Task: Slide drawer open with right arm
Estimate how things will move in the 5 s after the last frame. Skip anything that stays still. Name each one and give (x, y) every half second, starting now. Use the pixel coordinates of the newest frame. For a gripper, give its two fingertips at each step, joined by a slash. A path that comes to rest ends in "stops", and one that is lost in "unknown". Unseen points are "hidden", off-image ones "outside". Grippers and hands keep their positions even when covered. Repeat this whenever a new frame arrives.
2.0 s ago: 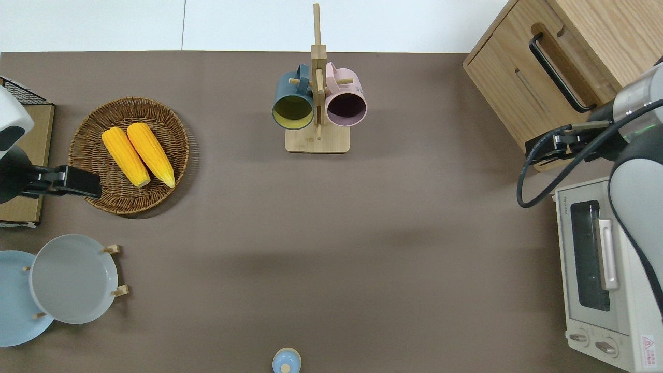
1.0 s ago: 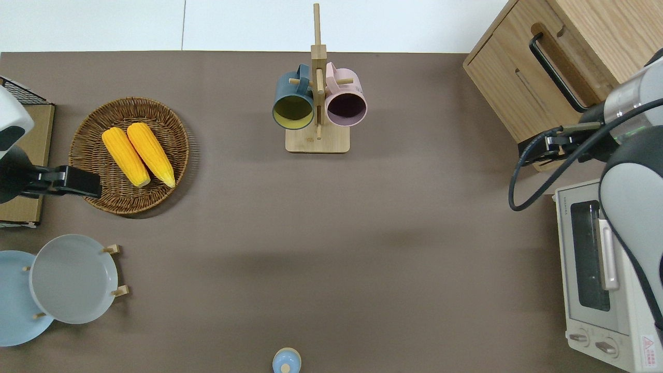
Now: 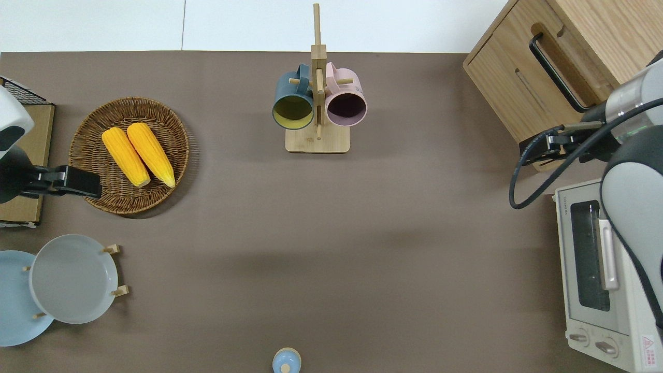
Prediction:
robot's right gripper: (582, 158)/(528, 160) (564, 158)/(505, 161) (541, 161)/(480, 165) (540, 147)/(484, 158) (532, 118)/(489, 137) (534, 80)/(501, 105) (547, 65)/(520, 92) (565, 58)/(539, 84) (562, 57)/(537, 84) (572, 48)/(546, 75) (571, 51)/(559, 63)

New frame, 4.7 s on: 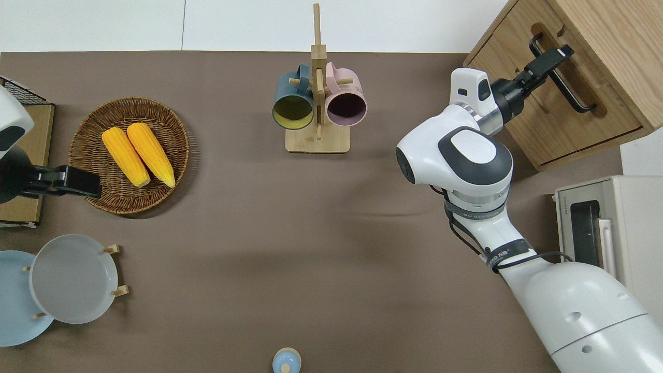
wooden drawer with black handle: (611, 52) (611, 52) (611, 52) (611, 52) (611, 52) (611, 52) (608, 54) (590, 63) (565, 76) (547, 86) (533, 93)
robot's right gripper: (575, 46)/(551, 71) (570, 52)/(559, 62) (570, 52)/(559, 62) (570, 50)/(556, 64) (571, 47)/(547, 70) (562, 54)/(556, 60) (561, 54)/(556, 60) (537, 67)/(532, 72) (510, 83)/(506, 87) (480, 100)/(477, 104) (460, 112)/(456, 116)

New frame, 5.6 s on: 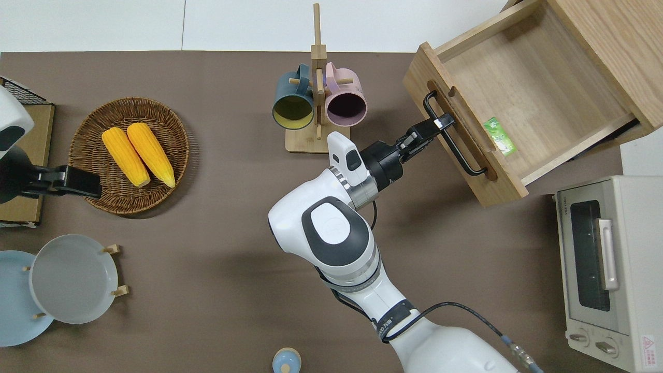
robot's right gripper: (453, 116)/(450, 119) (453, 116)/(450, 119) (453, 107)/(440, 122) (453, 107)/(437, 125) (422, 122)/(408, 139) (420, 131)/(402, 148) (417, 149)/(383, 166) (445, 163)/(395, 174) (485, 165)/(427, 165) (532, 158)/(474, 154) (553, 161)/(496, 164)

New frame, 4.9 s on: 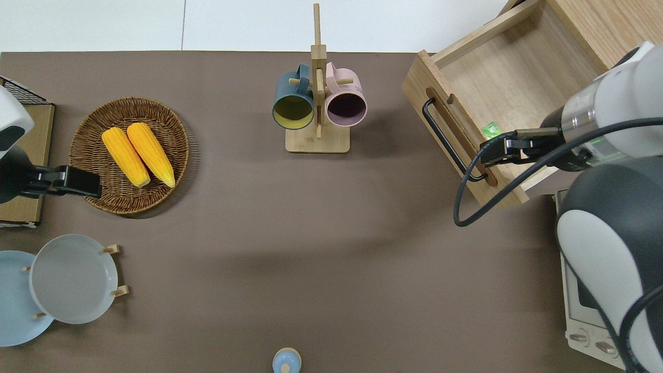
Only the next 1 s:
robot's right gripper: (549, 160)/(492, 161) (572, 161)/(517, 166) (578, 159)/(525, 164)

